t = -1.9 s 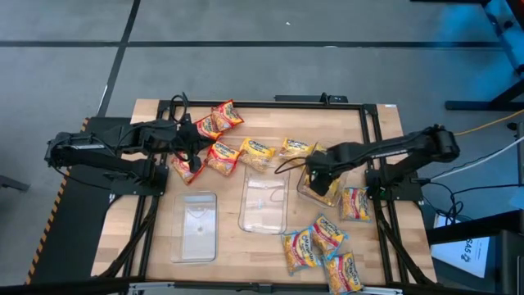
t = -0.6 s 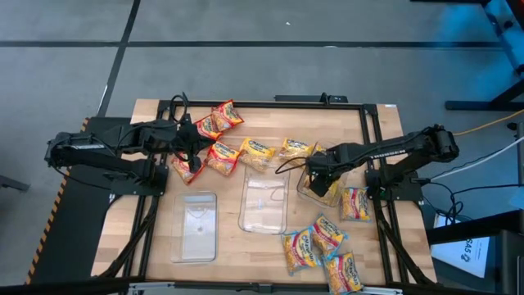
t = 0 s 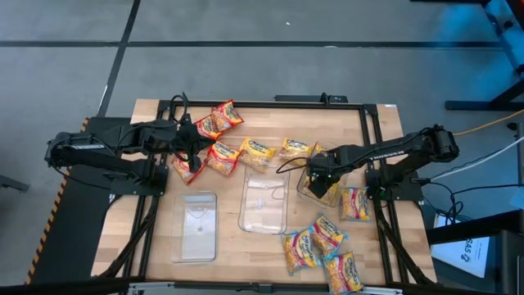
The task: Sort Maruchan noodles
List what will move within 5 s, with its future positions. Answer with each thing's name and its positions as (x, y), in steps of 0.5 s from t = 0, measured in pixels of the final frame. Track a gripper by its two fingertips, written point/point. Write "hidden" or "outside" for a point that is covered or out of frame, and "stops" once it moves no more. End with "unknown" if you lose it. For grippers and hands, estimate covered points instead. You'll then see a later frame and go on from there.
yellow noodle packet: (323, 184) (324, 177) (325, 172) (326, 170) (326, 170) (325, 173) (322, 177) stops
robot's right gripper: (323, 182)/(326, 180) (325, 176)/(325, 176) (333, 159)/(333, 159) (332, 162)/(334, 160) (329, 161)/(334, 157) (328, 161)/(332, 157) (327, 154)/(332, 150) (297, 116)/(302, 112) (278, 93)/(282, 90) (281, 122)/(285, 120) (291, 137)/(295, 134)

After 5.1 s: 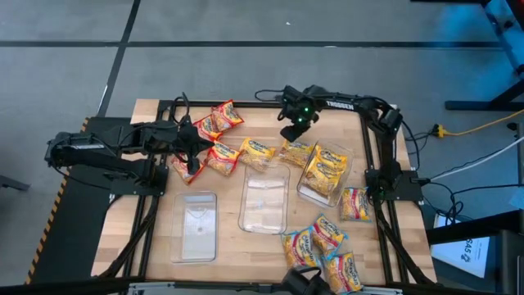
yellow noodle packet: (295, 154) (293, 157) (293, 158) (293, 140) (290, 130) (290, 130) (290, 130) (289, 130) (288, 132) (286, 134) (285, 137)
robot's right gripper: (292, 139)/(295, 137) (292, 149)/(295, 146) (295, 147)/(295, 147) (295, 130)/(295, 130) (289, 112)/(289, 112) (305, 115)/(306, 114) (294, 122)/(295, 122) (291, 116)/(293, 114) (291, 121)/(300, 117) (291, 128)/(299, 124) (290, 131)/(294, 130)

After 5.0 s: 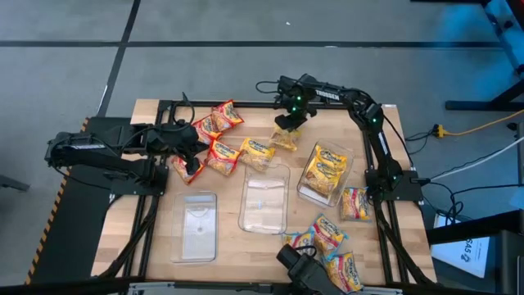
yellow noodle packet: (285, 137) (291, 135) (299, 129) (309, 128) (316, 135) (316, 147) (316, 164) (315, 173) (316, 179) (317, 185) (318, 188)
robot's left gripper: (210, 147)/(210, 147) (210, 147)/(210, 147) (210, 147)/(210, 147) (241, 147)/(241, 147) (287, 158)/(287, 158) (304, 168)/(304, 168) (305, 180)/(305, 180) (308, 191)/(308, 191) stops
robot's right gripper: (290, 131)/(294, 130) (296, 133)/(296, 133) (304, 122)/(304, 122) (316, 120)/(316, 120) (327, 129)/(327, 129) (327, 141)/(327, 141) (323, 163)/(323, 163) (326, 172)/(326, 172) (328, 177)/(328, 177) (325, 185)/(325, 185) (322, 192)/(325, 190)

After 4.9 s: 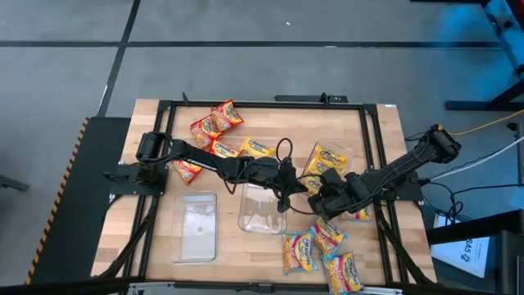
robot's left gripper: (308, 190)/(308, 190) (302, 177)/(302, 177) (259, 149)/(259, 149) (210, 144)/(210, 144) (181, 152)/(181, 152) (190, 145)/(190, 146) (186, 142)/(189, 145) (185, 147)/(188, 149) (187, 150)/(189, 152) (192, 151)/(192, 151) (198, 146)/(198, 146)
robot's right gripper: (323, 191)/(325, 190) (319, 187)/(326, 182) (316, 159)/(324, 154) (295, 142)/(301, 137) (296, 146)/(302, 140) (292, 150)/(298, 145) stops

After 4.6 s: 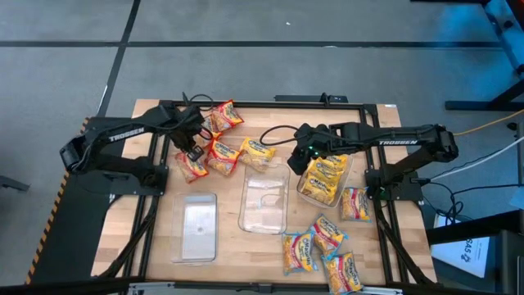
red noodle packet: (191, 166) (195, 173) (200, 181) (204, 189) (208, 199) (209, 208) (201, 219) (197, 227) stops
robot's left gripper: (192, 150)/(192, 150) (200, 145)/(200, 145) (199, 169)/(199, 169) (196, 188)/(196, 188) (198, 192)/(198, 192) (203, 197)/(203, 197) (197, 198)/(197, 199) (194, 181)/(196, 183) (196, 165)/(197, 167) (171, 199)/(172, 202) (171, 233)/(171, 236)
robot's right gripper: (292, 153)/(298, 147) (292, 153)/(298, 147) (290, 157)/(295, 151) (287, 168)/(292, 162) (287, 175)/(292, 169) (287, 178)/(291, 172) (287, 179)/(292, 172) (287, 179)/(291, 173) (276, 195)/(277, 189) (273, 210)/(270, 203) (253, 218)/(250, 208)

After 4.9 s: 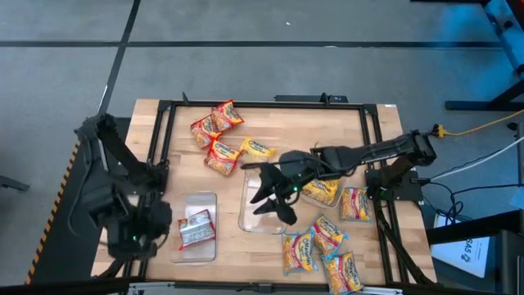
red noodle packet: (196, 229) (196, 229) (196, 229) (196, 229) (194, 228) (194, 225) (193, 218) (194, 214) (194, 216) (195, 220) (195, 221)
robot's left gripper: (170, 231)/(169, 234) (188, 233)/(188, 235) (200, 237)/(200, 239) (195, 231)/(196, 236) (196, 234)/(196, 235) (193, 233)/(193, 233) (187, 218)/(187, 218) (195, 204)/(195, 204) (196, 202)/(196, 202) (196, 241)/(196, 241) (194, 243)/(194, 243)
robot's right gripper: (253, 214)/(250, 205) (253, 225)/(252, 214) (254, 227)/(253, 217) (263, 236)/(260, 226) (265, 236)/(262, 226) stops

